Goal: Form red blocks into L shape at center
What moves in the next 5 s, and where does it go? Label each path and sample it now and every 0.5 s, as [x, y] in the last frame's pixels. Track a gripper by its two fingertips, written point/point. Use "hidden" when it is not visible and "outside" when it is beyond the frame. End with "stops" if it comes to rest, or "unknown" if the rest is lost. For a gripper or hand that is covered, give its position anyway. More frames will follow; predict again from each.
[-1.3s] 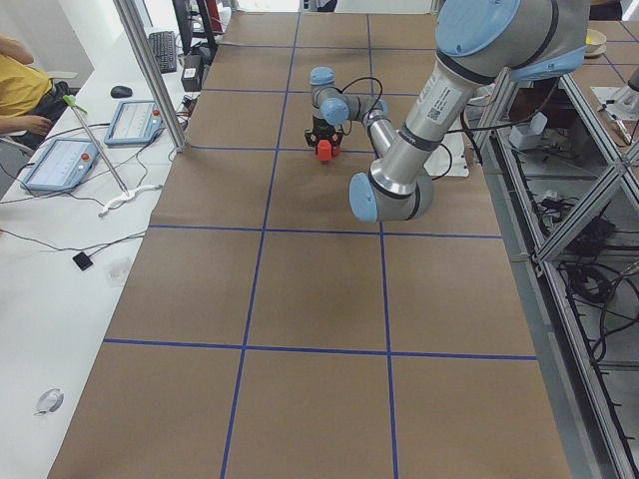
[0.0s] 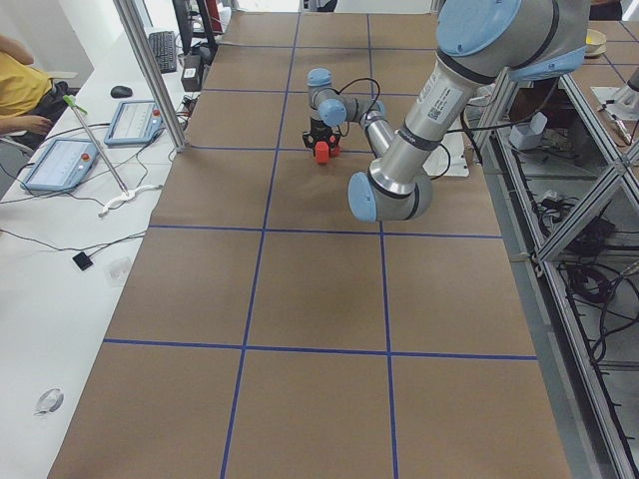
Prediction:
robot's left gripper: [315, 155]/[329, 155] [315, 156]/[328, 156] [315, 155]/[328, 155] [314, 155]/[327, 155] [314, 156]/[327, 156] [313, 156]/[326, 156] [310, 155]/[329, 154] [308, 148]/[330, 148] [289, 140]/[313, 137] [246, 176]/[270, 164] [234, 252]/[252, 228]

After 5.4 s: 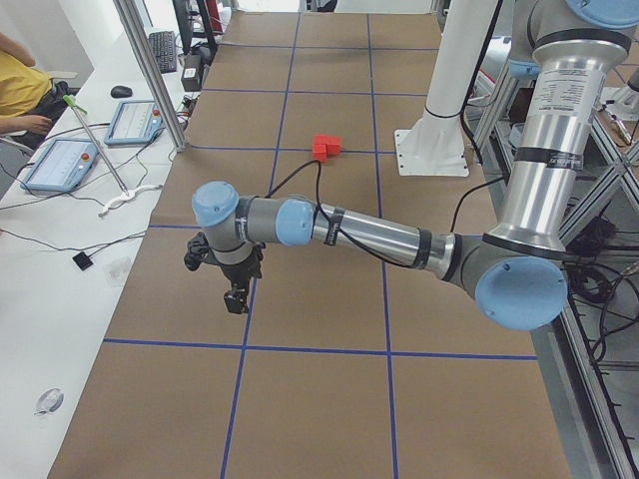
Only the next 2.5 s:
robot's left gripper: [245, 310]/[257, 278] [256, 340]/[266, 305] stops

